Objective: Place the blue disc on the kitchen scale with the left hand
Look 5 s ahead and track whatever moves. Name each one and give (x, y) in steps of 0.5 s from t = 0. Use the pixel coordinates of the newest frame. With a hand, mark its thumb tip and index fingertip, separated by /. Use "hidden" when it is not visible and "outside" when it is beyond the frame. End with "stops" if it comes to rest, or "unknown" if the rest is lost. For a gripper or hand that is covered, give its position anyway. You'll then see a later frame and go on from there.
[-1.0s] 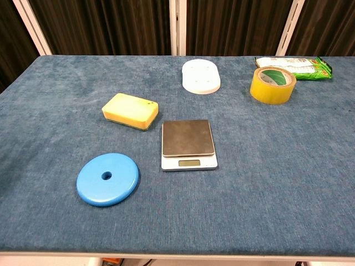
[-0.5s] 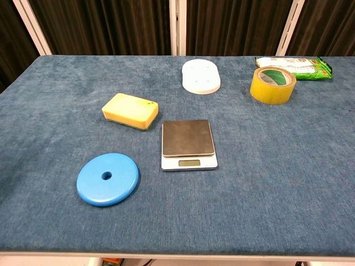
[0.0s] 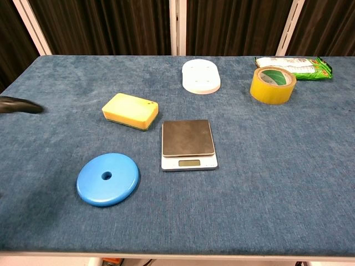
left robot hand: (1, 194)/(44, 110) (110, 180)/(153, 134) (147, 182)/(181, 138) (146, 185)/(179, 143) (149, 190)/(181, 149) (145, 188)/(177, 146) (146, 190)/(178, 149) (145, 191)/(178, 149) (127, 189)/(163, 133) (109, 206)/(144, 140) (107, 212)/(140, 146)

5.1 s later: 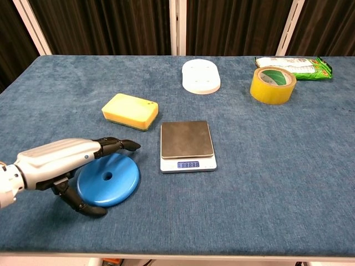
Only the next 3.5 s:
blue disc: (108, 180) (106, 181) (115, 168) (160, 143) (183, 138) stops
left robot hand: (107, 212)/(140, 146) (104, 213)/(136, 162) (114, 201)/(145, 149) (158, 176)/(188, 126) (181, 167)/(207, 123) (180, 165)/(205, 122) (177, 162)/(206, 115) (151, 148)/(183, 90)

